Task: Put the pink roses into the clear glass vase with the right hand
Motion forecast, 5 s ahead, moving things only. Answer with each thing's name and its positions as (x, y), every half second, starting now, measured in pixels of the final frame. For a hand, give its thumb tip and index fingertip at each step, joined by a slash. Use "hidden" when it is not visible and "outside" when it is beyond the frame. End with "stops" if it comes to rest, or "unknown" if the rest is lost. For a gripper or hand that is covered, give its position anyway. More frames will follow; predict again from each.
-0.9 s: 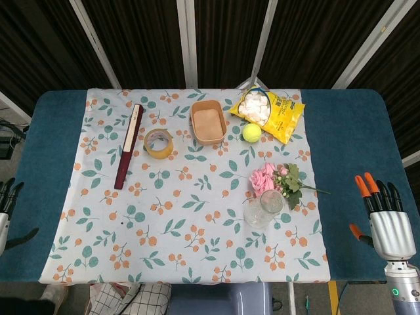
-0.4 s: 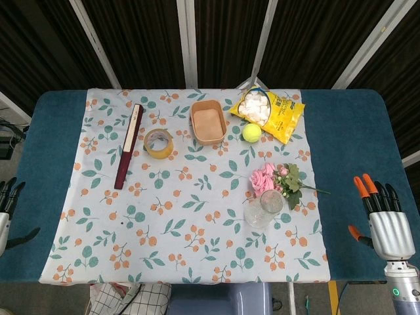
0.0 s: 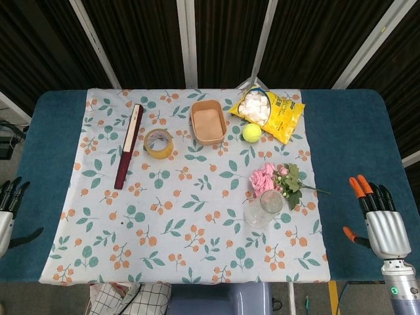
pink rose bouquet: (278, 183) (278, 183) (278, 183) (279, 185) (282, 190) (290, 181) (309, 161) (341, 135) (355, 134) (325, 140) (312, 142)
right robot hand: (345, 228)/(351, 179) (314, 215)/(314, 166) (284, 207)/(280, 163) (281, 202)/(277, 164) (282, 195)/(281, 177) (291, 186)/(291, 169) (311, 170)/(312, 152) (339, 155)/(343, 138) (330, 148)/(343, 136) (303, 153)/(314, 140) (290, 154)/(301, 142)

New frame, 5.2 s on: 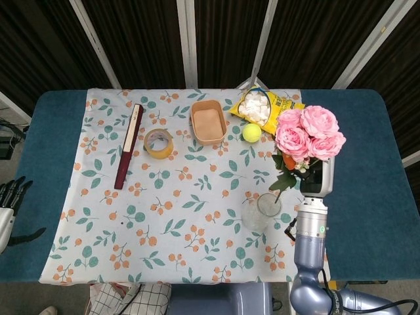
pink rose bouquet: (306, 143) (303, 148) (306, 154) (304, 166) (299, 175) (285, 183) (267, 186) (245, 182) (242, 180) (245, 175) (245, 175)
right robot hand: (285, 155)/(296, 142) (284, 157)/(294, 145) (286, 161)/(297, 151) (285, 176)/(296, 156) (285, 190)/(296, 149) (275, 204)/(289, 144) (262, 207)/(280, 143) (259, 192)/(282, 139) (288, 177)/(307, 133) (314, 166)/(334, 123) (340, 173)/(355, 133)

